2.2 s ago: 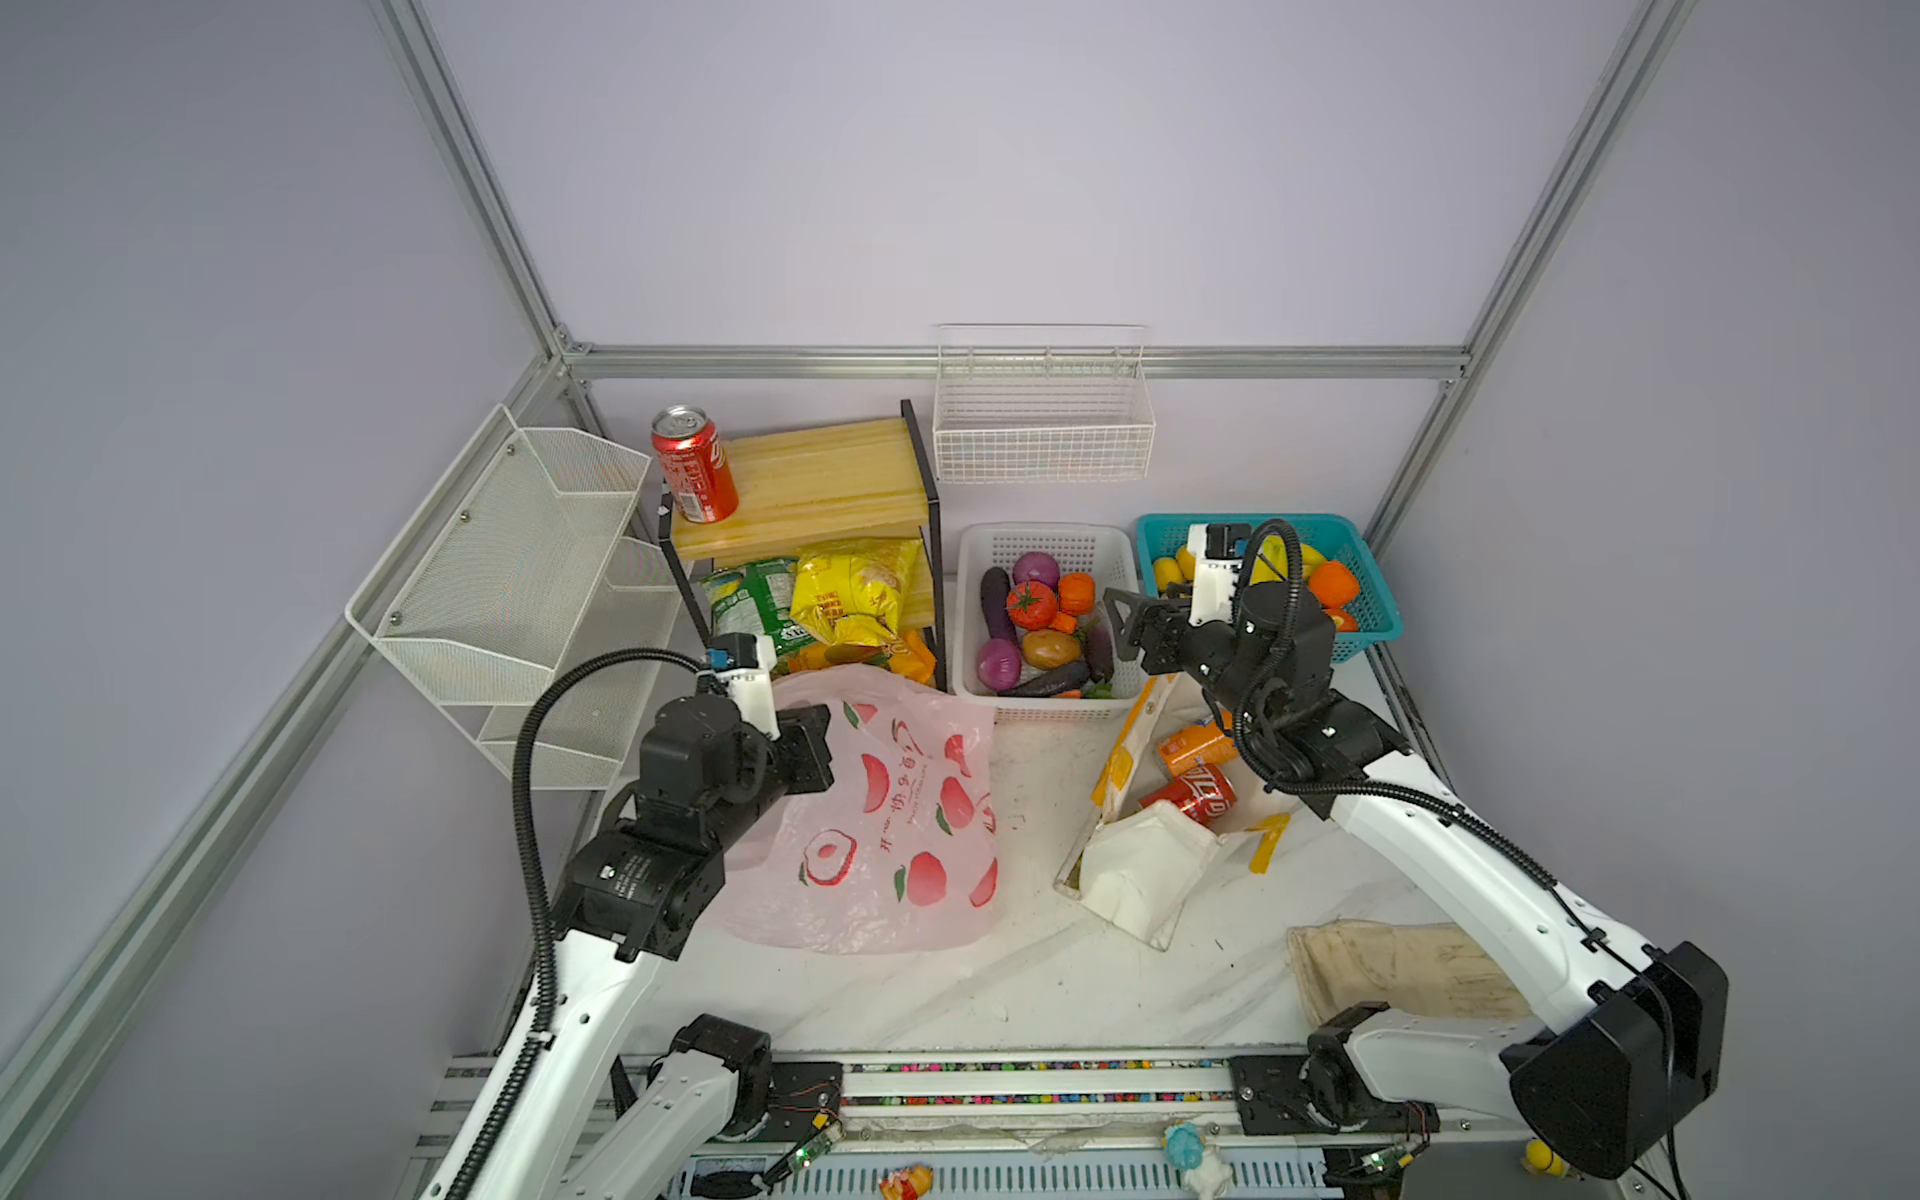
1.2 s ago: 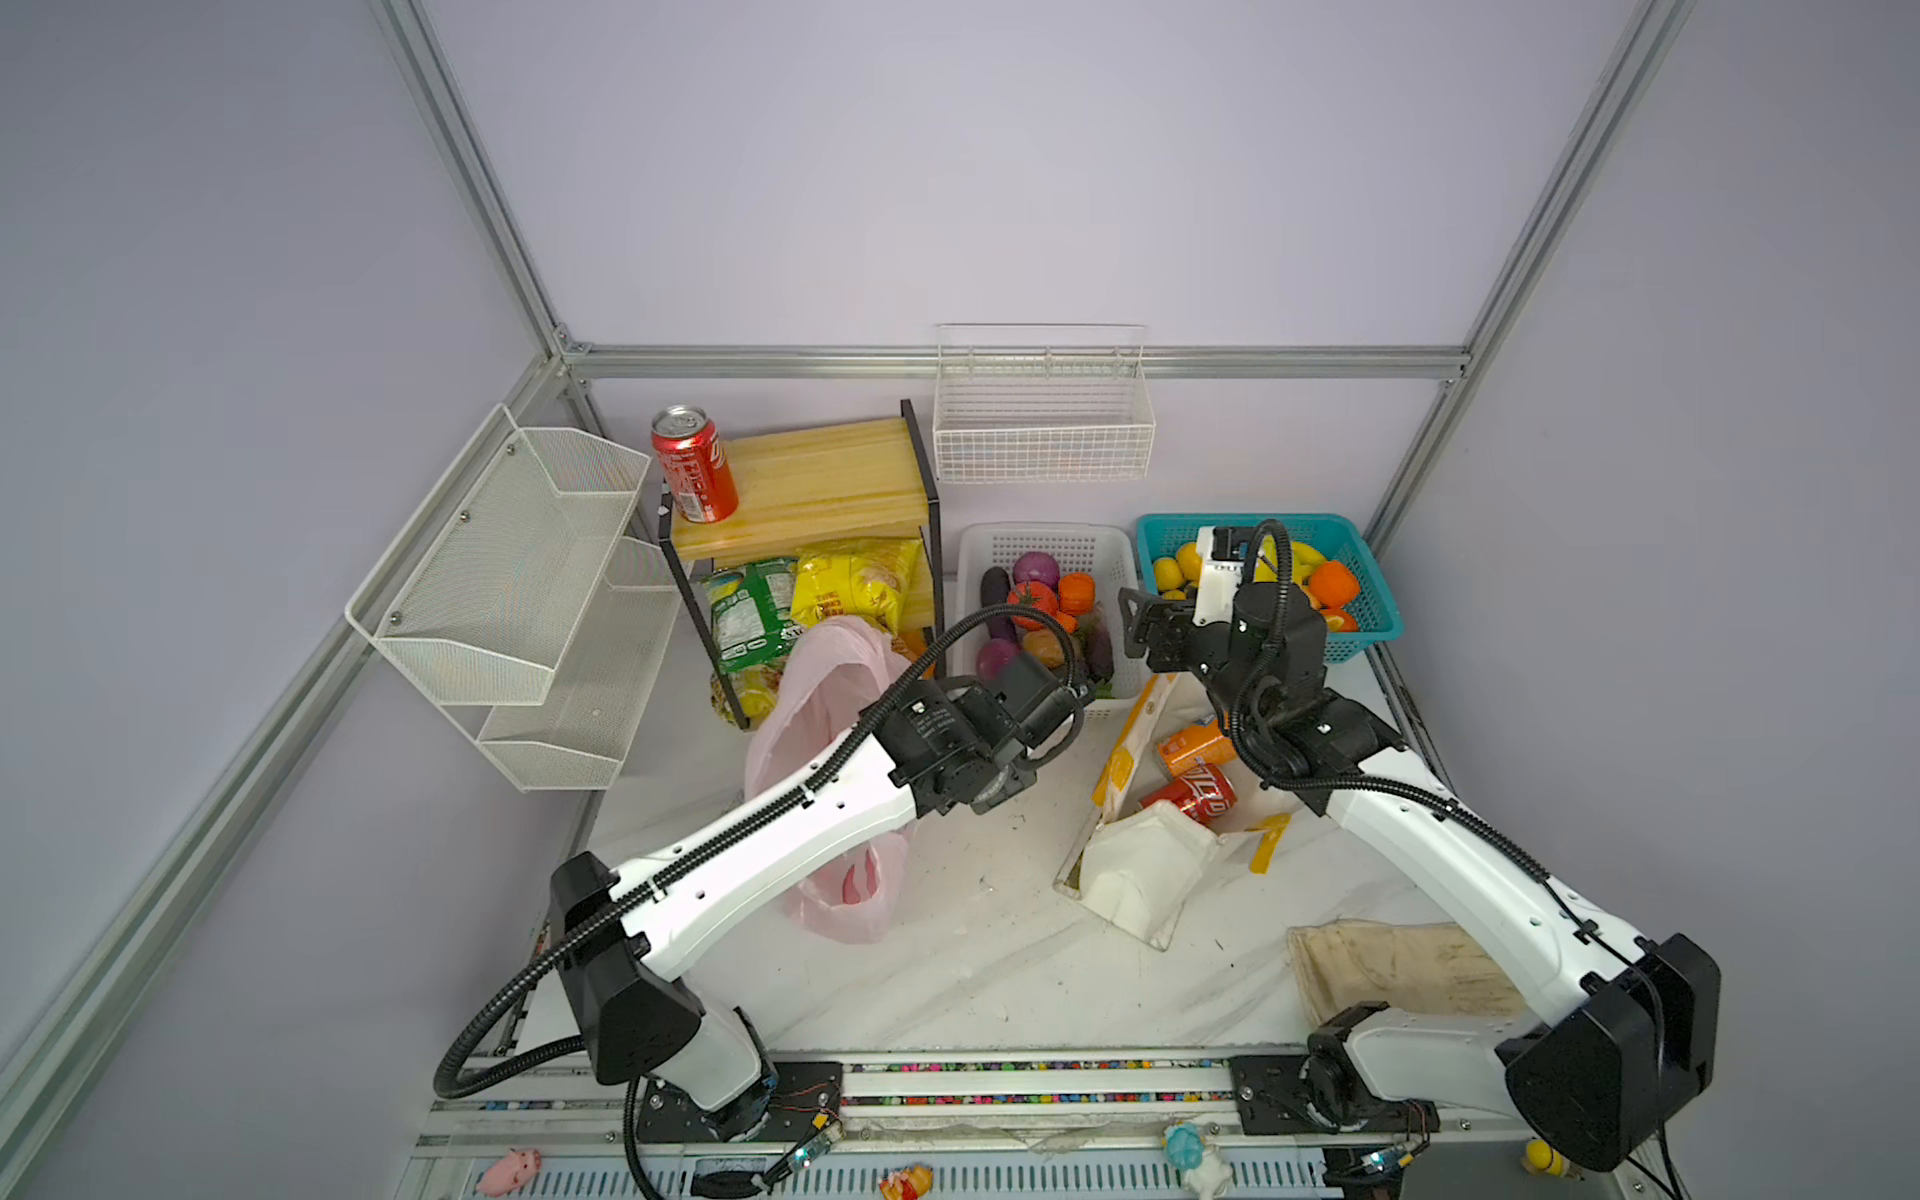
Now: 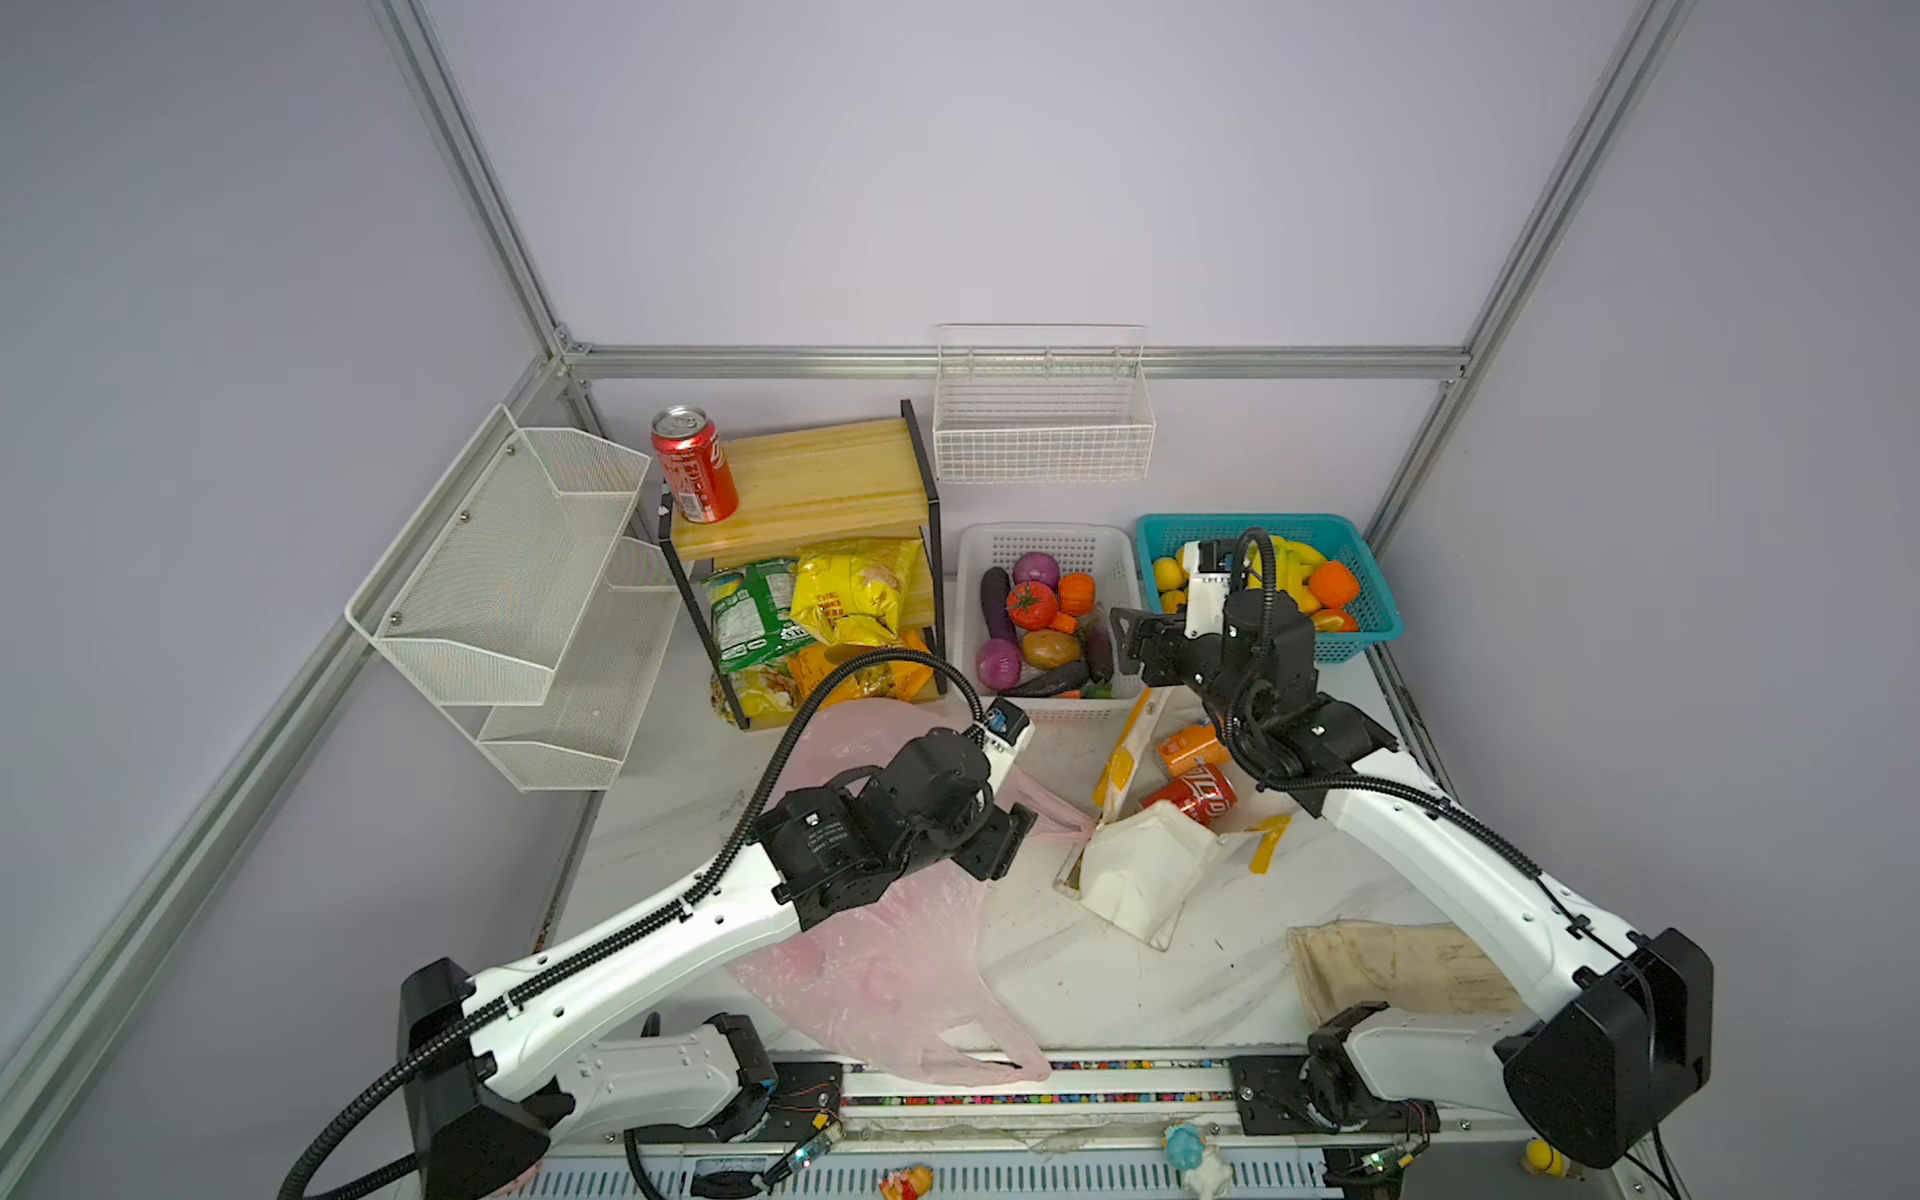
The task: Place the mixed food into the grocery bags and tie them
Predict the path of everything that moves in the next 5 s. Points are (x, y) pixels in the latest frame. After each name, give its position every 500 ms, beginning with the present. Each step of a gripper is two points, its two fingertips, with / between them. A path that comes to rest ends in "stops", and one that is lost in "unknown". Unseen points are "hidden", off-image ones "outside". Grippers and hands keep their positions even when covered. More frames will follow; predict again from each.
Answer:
pink plastic bag: (900, 894) (894, 894) (897, 894) (884, 875) (867, 846) (881, 833) (897, 826) (910, 796) (883, 806) (869, 808) (848, 819)
robot's left gripper: (986, 786)/(1034, 822) (942, 852)/(1004, 896) (929, 860)/(982, 898) (926, 859)/(931, 861) (860, 780)/(861, 780) (878, 770)/(879, 769) (887, 764)/(888, 764) (866, 744)/(867, 744) (846, 740)/(846, 739) (834, 738)/(834, 737) (812, 741)/(813, 740)
robot's right gripper: (1116, 611)/(1178, 607) (1114, 619)/(1176, 615) (1113, 626)/(1176, 622) (1113, 630)/(1175, 626) (1079, 622)/(1136, 611) (1023, 749)/(1068, 702) (999, 760)/(1044, 704) (1007, 661)/(1025, 649) (971, 688)/(1016, 652) (1038, 600)/(1096, 574) (991, 637)/(1040, 614)

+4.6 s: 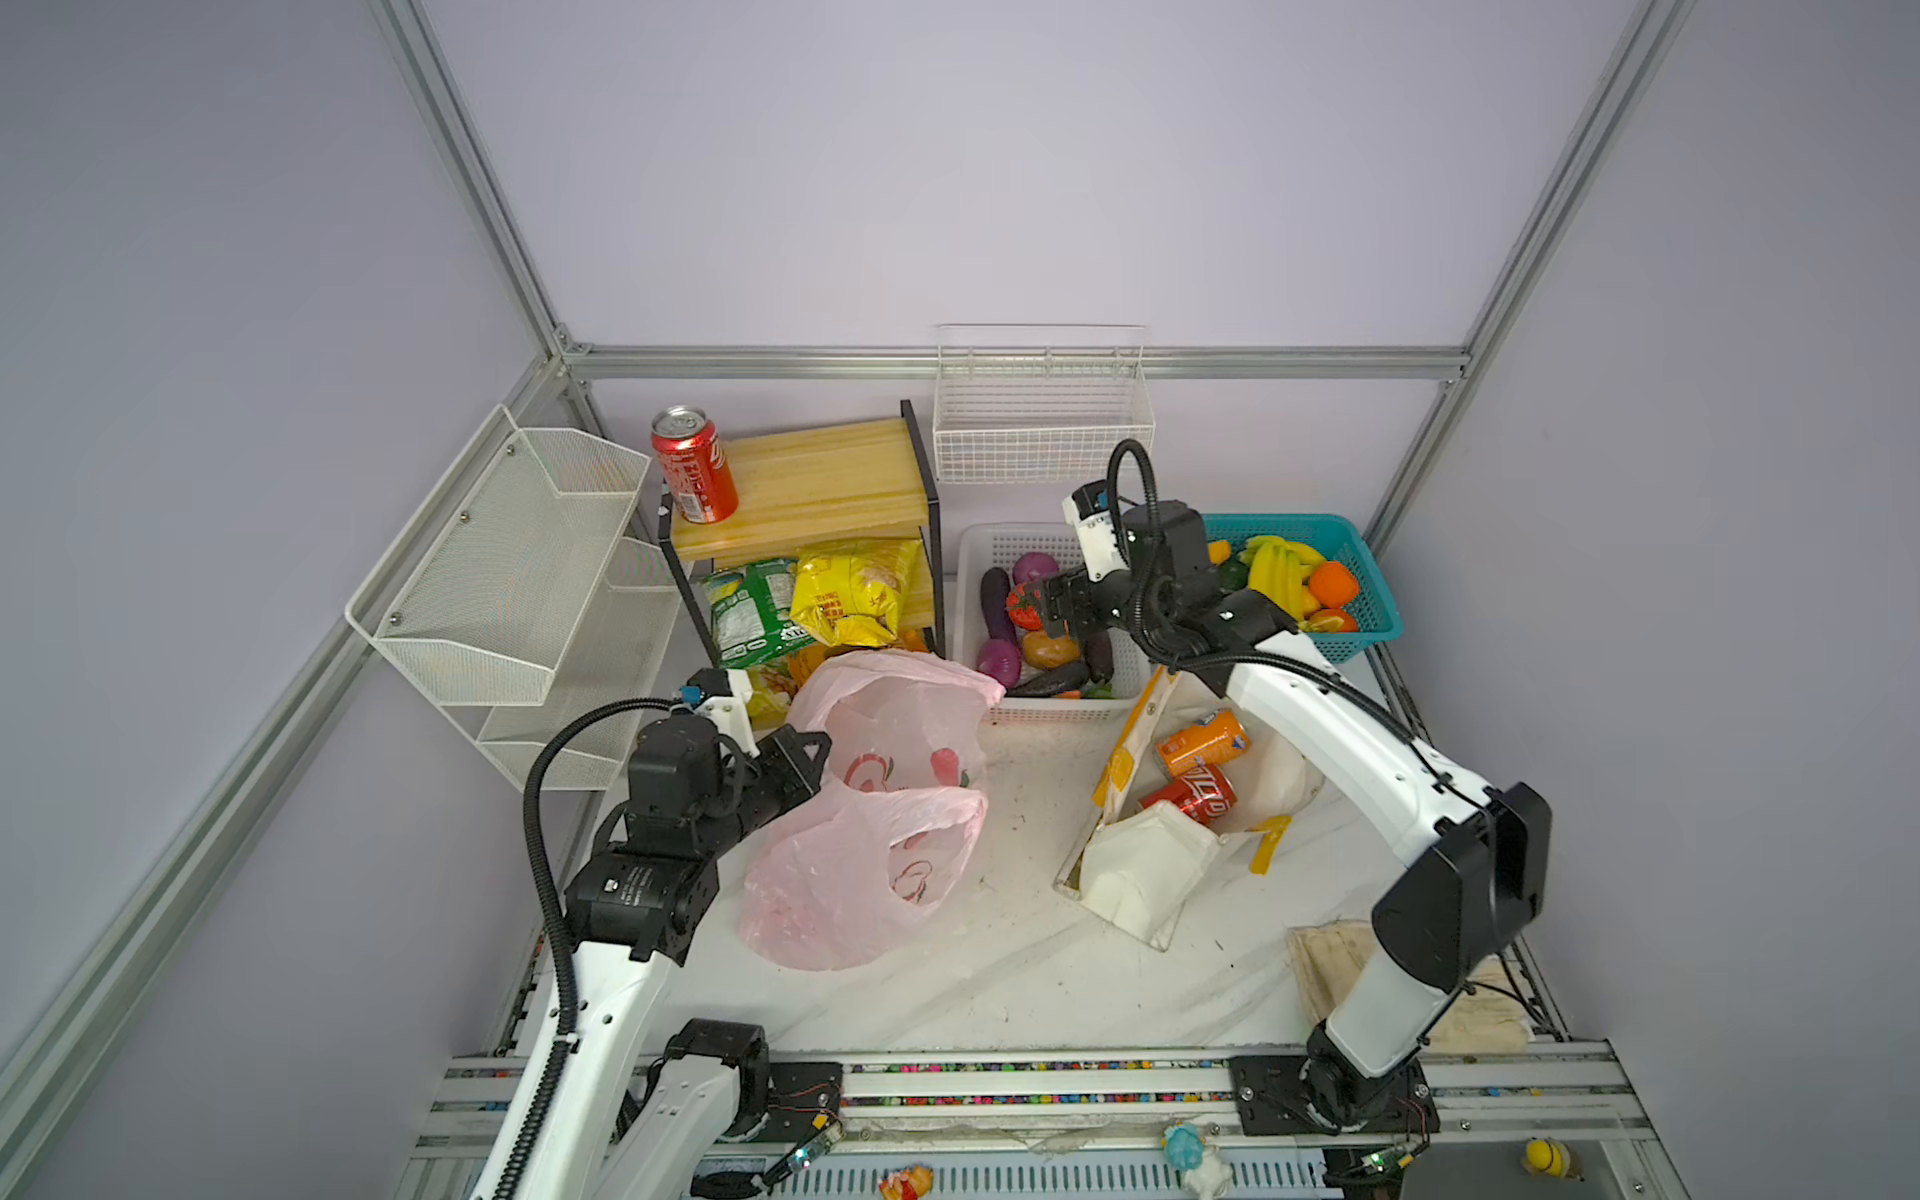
purple onion: (999, 663) (999, 663) (999, 663) (999, 663) (999, 660) (1003, 641) (1028, 648) (1050, 790) (1014, 828) hidden hidden
robot's left gripper: (827, 739)/(828, 739) (812, 742)/(813, 741) (809, 740)/(810, 740) (809, 737)/(810, 736) (812, 740)/(813, 740) (823, 735)/(823, 734) (837, 738)/(837, 738) (838, 736)/(839, 736) (843, 733)/(844, 732) (864, 736)/(864, 736) (879, 738)/(879, 738)
robot's right gripper: (1026, 591)/(1082, 569) (988, 643)/(1036, 621) (981, 654)/(1023, 636) (981, 673)/(1022, 656) (977, 667)/(1013, 653) (978, 635)/(1014, 621) (1009, 646)/(1050, 631) (1042, 795)/(1079, 775) (979, 818)/(1008, 793) (913, 754)/(949, 740) (878, 801)/(910, 788)

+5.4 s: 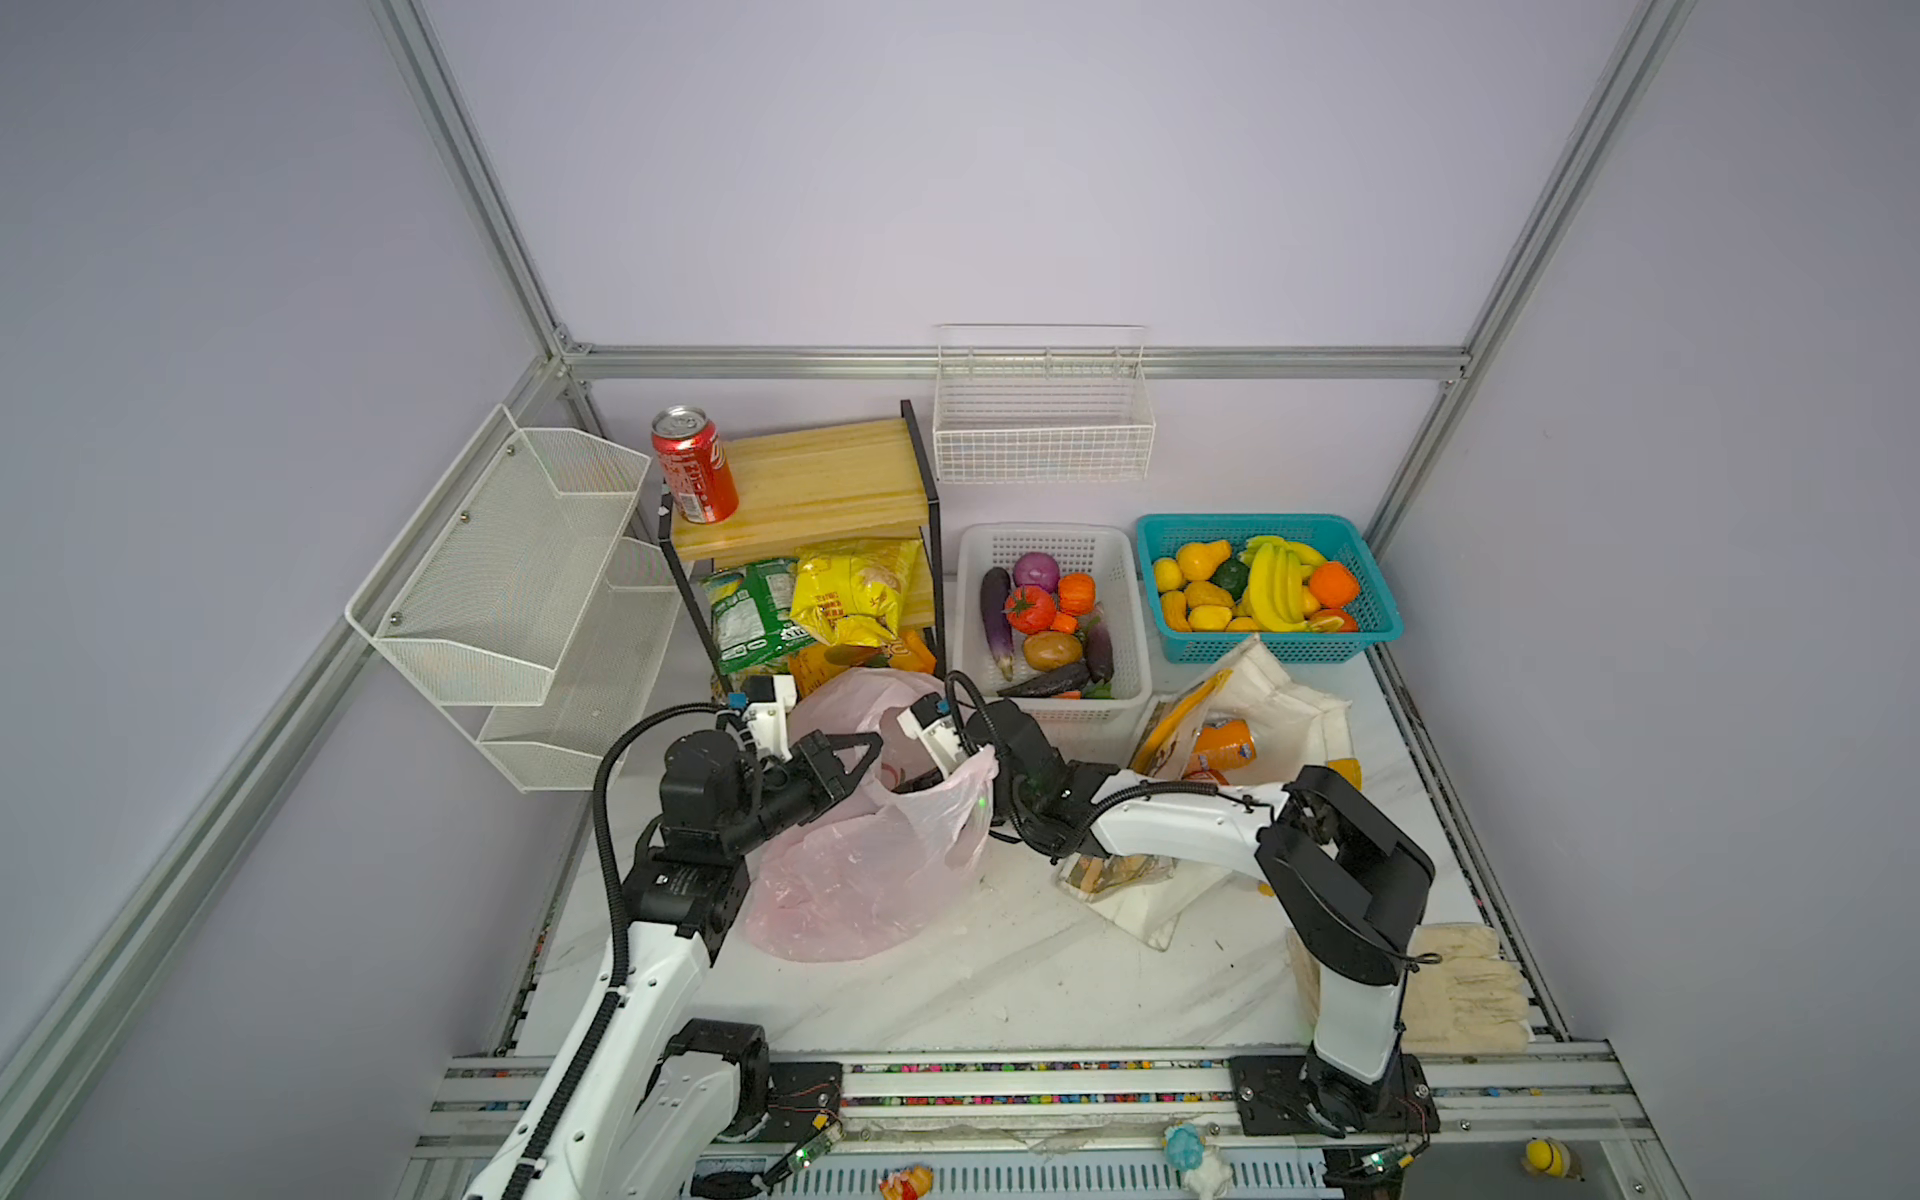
brown potato: (1050, 648) (1050, 648) (1050, 648) (1050, 648) hidden hidden hidden hidden hidden (1032, 618) (1014, 741)
robot's left gripper: (879, 739)/(879, 739) (844, 731)/(844, 731) stops
robot's right gripper: (866, 814)/(899, 794) (935, 752)/(968, 727) (1011, 615)/(1064, 602) (1015, 652)/(1065, 631) (1023, 659)/(1066, 635) (1031, 645)/(1063, 627) (1030, 651)/(1073, 625) (1030, 656)/(1072, 629) (1026, 644)/(1064, 621) (991, 616)/(1031, 596) (988, 744)/(1024, 718)

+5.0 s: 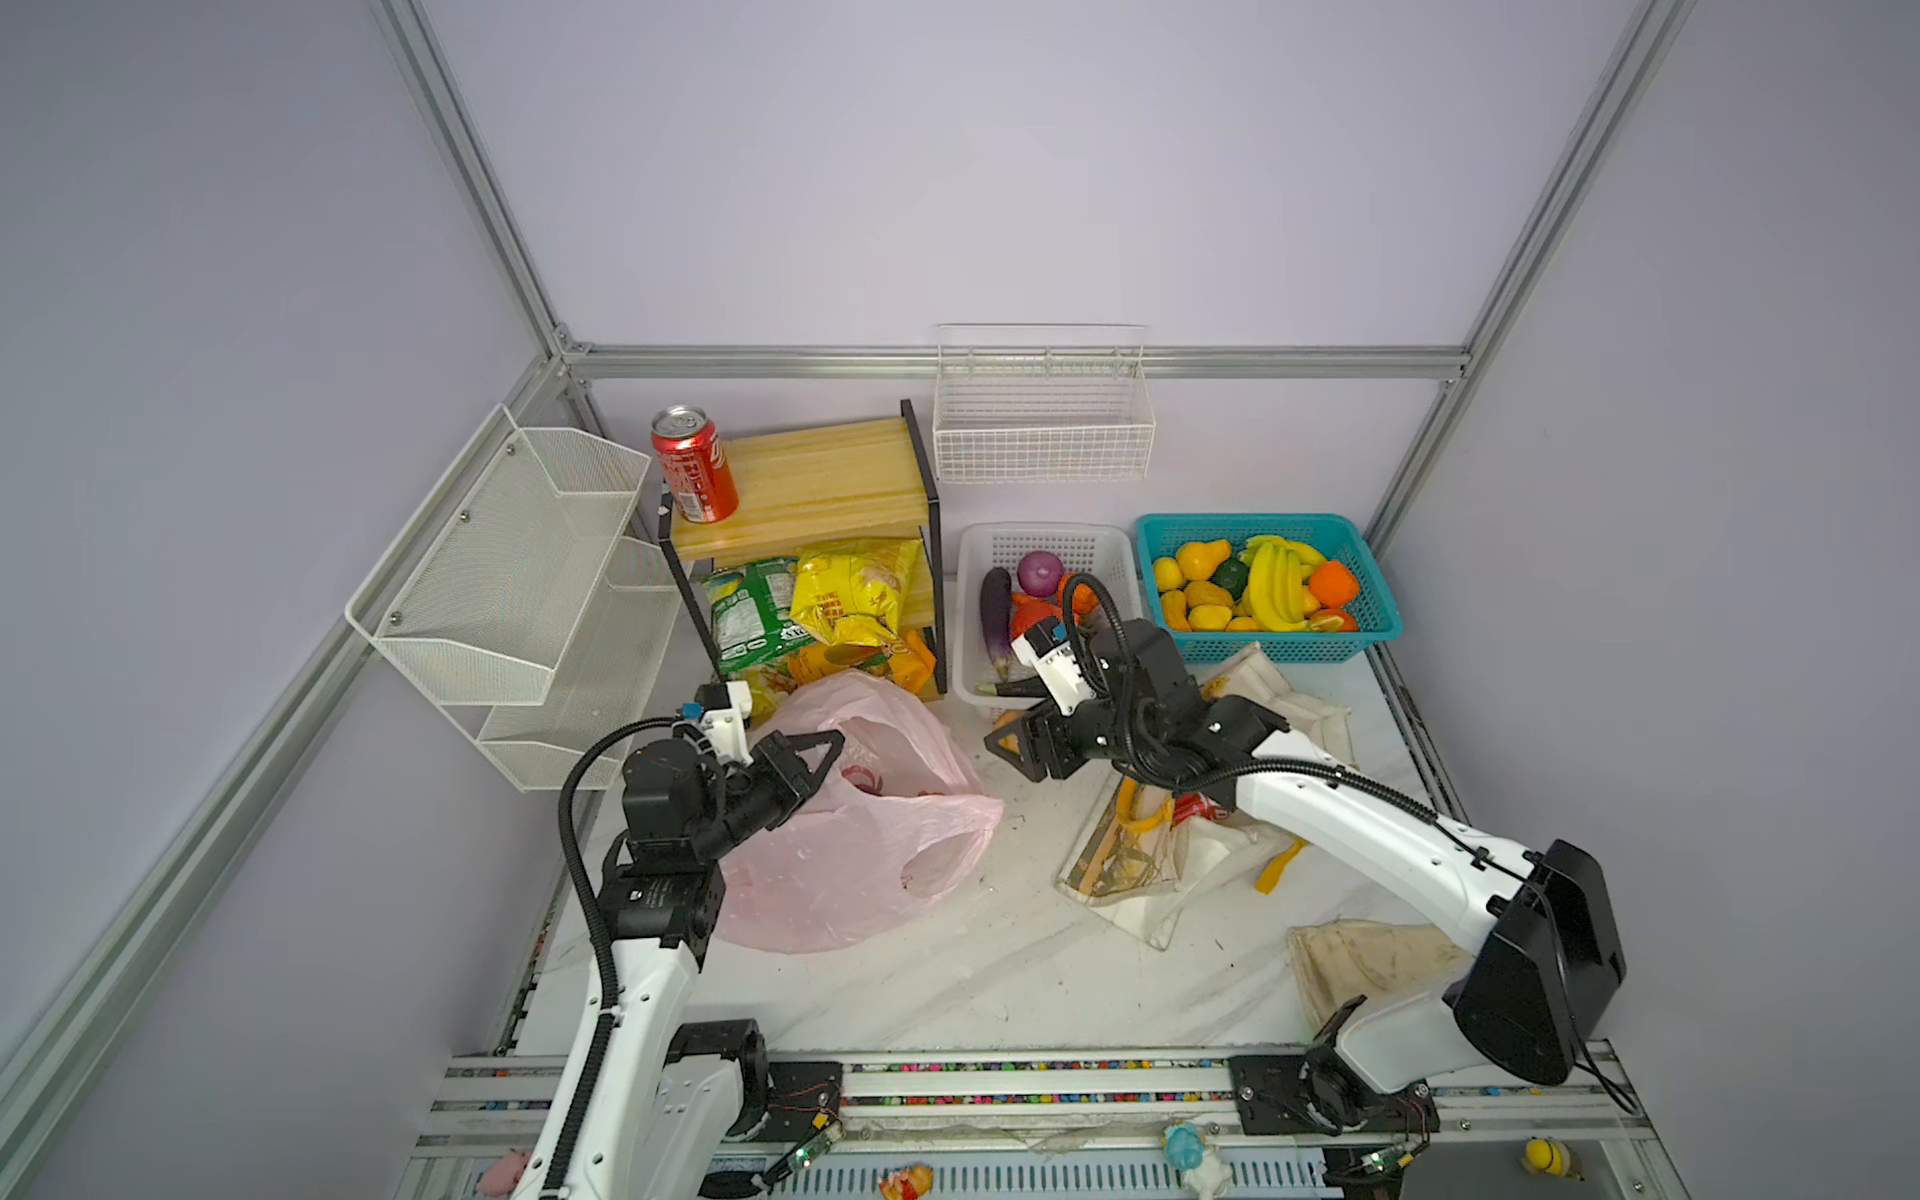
pink plastic bag: (858, 813) (858, 813) (858, 813) (858, 816) (876, 822) (906, 819) (909, 822) (900, 822) (895, 820) (887, 819) (879, 819)
purple onion: (858, 789) (858, 789) (858, 789) (858, 789) (900, 801) hidden hidden hidden hidden hidden hidden
brown potato: (1014, 741) (1021, 815) (1014, 854) (990, 825) (984, 762) (1008, 759) (996, 768) hidden hidden hidden (954, 855)
robot's left gripper: (840, 737)/(840, 737) (844, 740)/(844, 740) (843, 737)/(844, 736) (846, 737)/(847, 737) (906, 757)/(907, 757) (942, 749)/(942, 749) (940, 759)/(941, 759) (947, 758)/(948, 758) (949, 751)/(949, 751) (916, 728)/(917, 728) (891, 726)/(891, 725)
robot's right gripper: (988, 743)/(1024, 718) (983, 823)/(1013, 801) (995, 870)/(1027, 851) (948, 820)/(976, 801) (954, 755)/(986, 746) (982, 756)/(1014, 741) (970, 764)/(1002, 748) (929, 790)/(963, 783) (890, 798)/(921, 792) (901, 802)/(940, 786) (920, 792)/(969, 767)

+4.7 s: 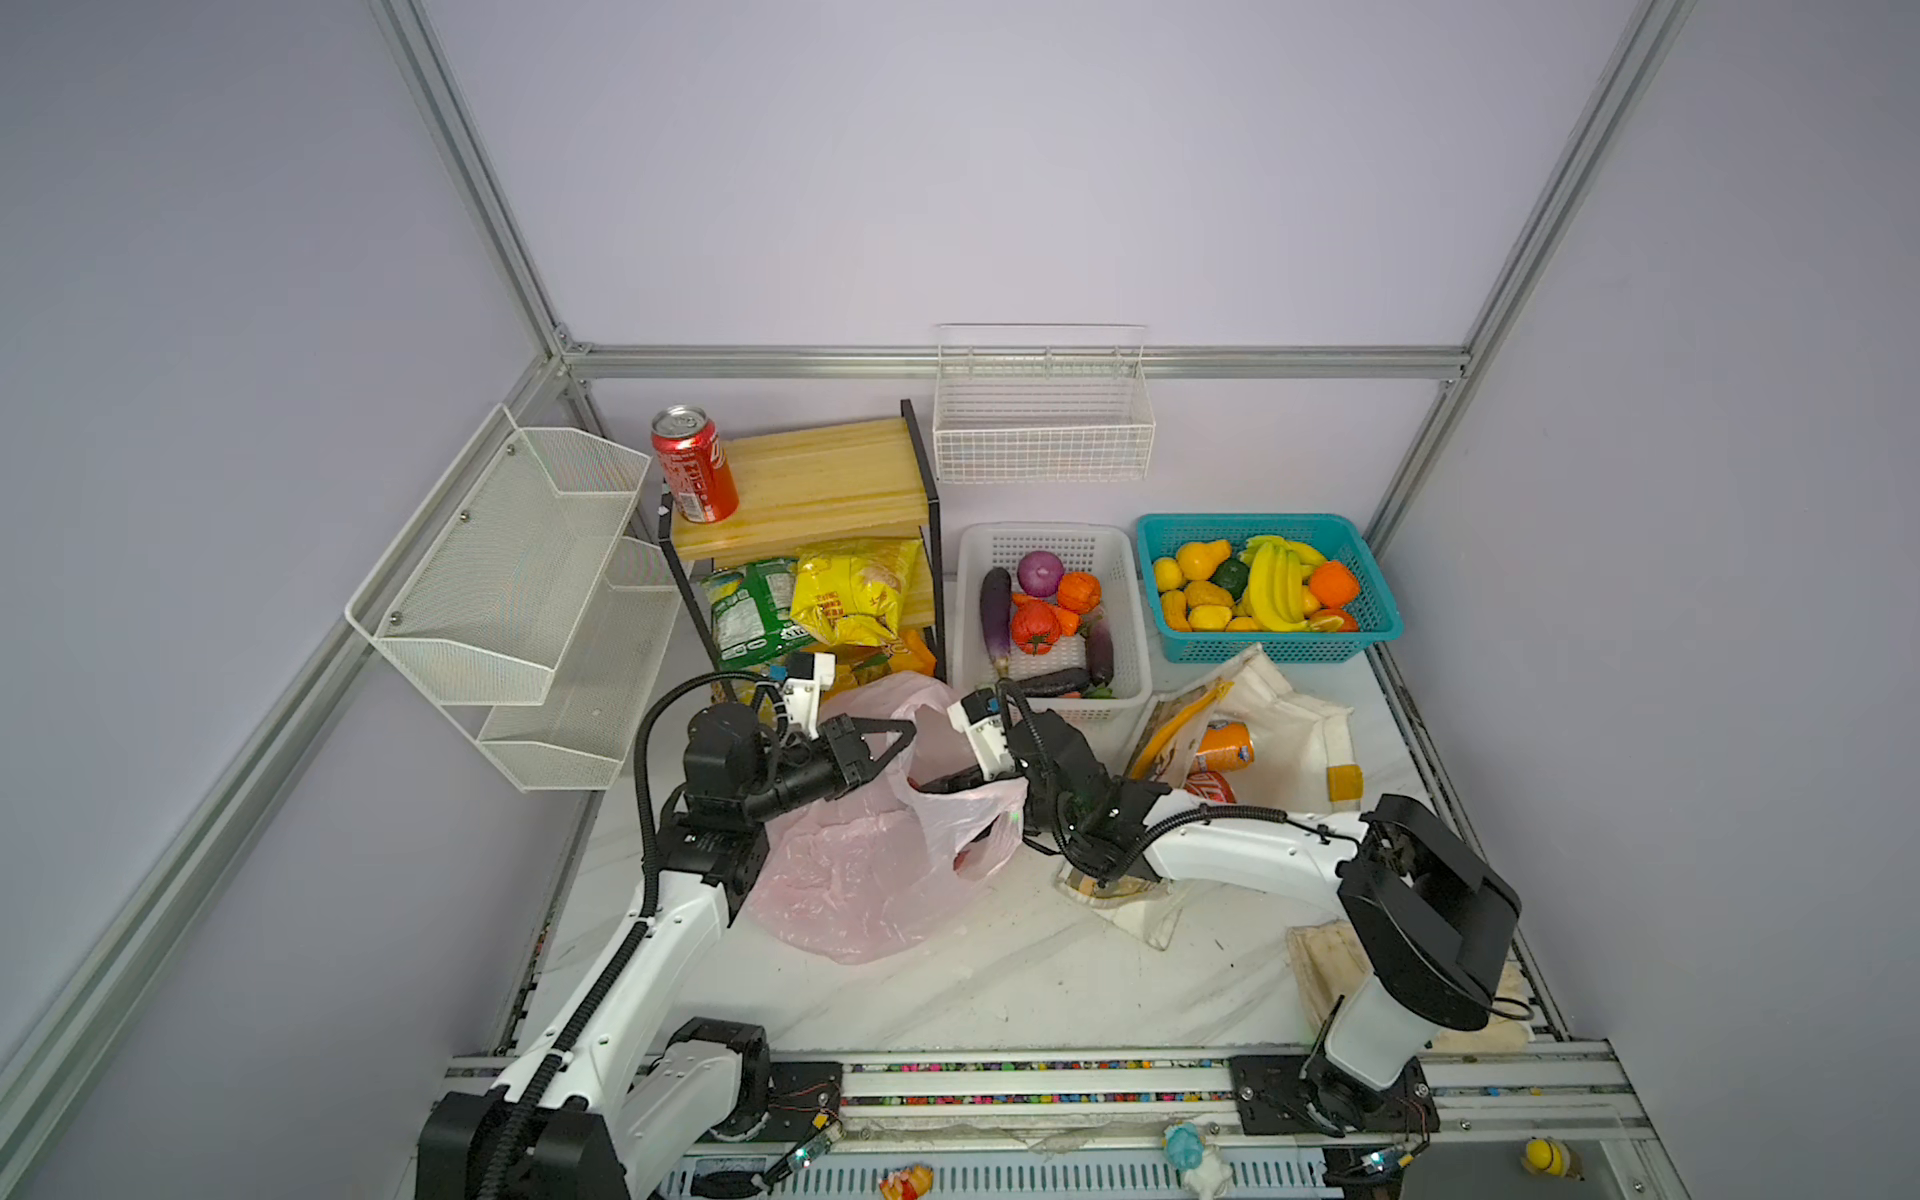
red tomato: (1035, 627) (1035, 627) (1035, 627) (1035, 627) (1035, 627) (1035, 627) (1035, 627) (1035, 627) (1037, 608) (1054, 661) (1067, 807)
robot's left gripper: (912, 728)/(913, 728) (882, 733)/(882, 733) (869, 734)/(869, 733) stops
robot's right gripper: (901, 803)/(944, 784) (936, 786)/(985, 751) (985, 787)/(1028, 741) (989, 737)/(1033, 690) (993, 629)/(1043, 602) (1021, 606)/(1074, 594) (1013, 609)/(1064, 598) (1008, 619)/(1052, 611) (1007, 602)/(1050, 595) (999, 639)/(1045, 619) (1040, 823)/(1074, 796)

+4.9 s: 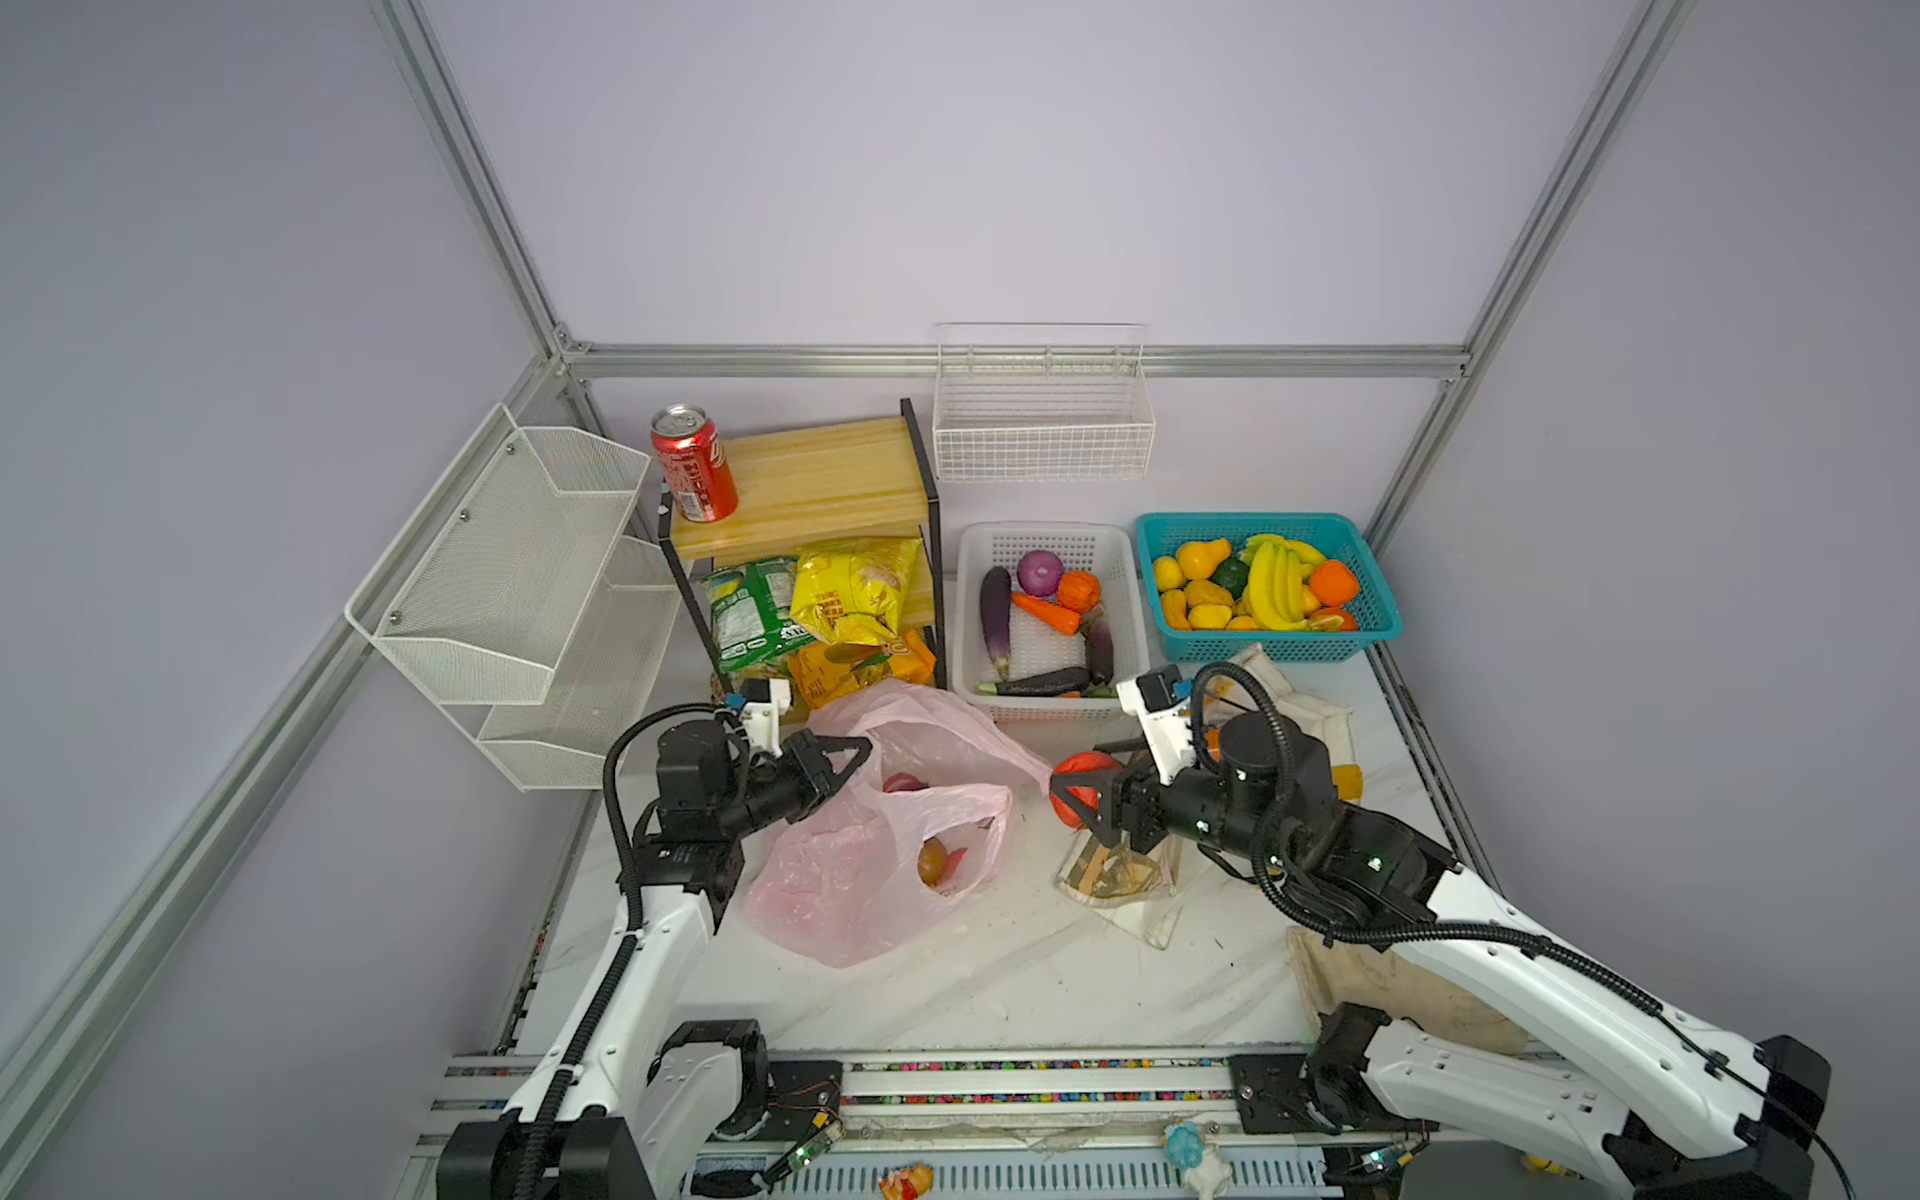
red tomato: (1083, 789) (1023, 858) (948, 795) hidden hidden hidden hidden hidden hidden hidden hidden
robot's left gripper: (868, 745)/(869, 745) (876, 752)/(877, 752) (910, 753)/(910, 752) (911, 752)/(912, 752) (908, 753)/(908, 753) (879, 741)/(880, 741) (877, 741)/(878, 741) (875, 749)/(879, 746) (826, 680)/(875, 690) (1002, 781)/(1029, 845) (1036, 824)/(1041, 890)
robot's right gripper: (1055, 781)/(1094, 754) (997, 845)/(1035, 825) (931, 783)/(971, 779) (887, 820)/(925, 809) (889, 847)/(925, 829) (956, 816)/(1002, 778) (1017, 762)/(1072, 717) (1037, 773)/(1051, 760) (1022, 747)/(1024, 746) stops

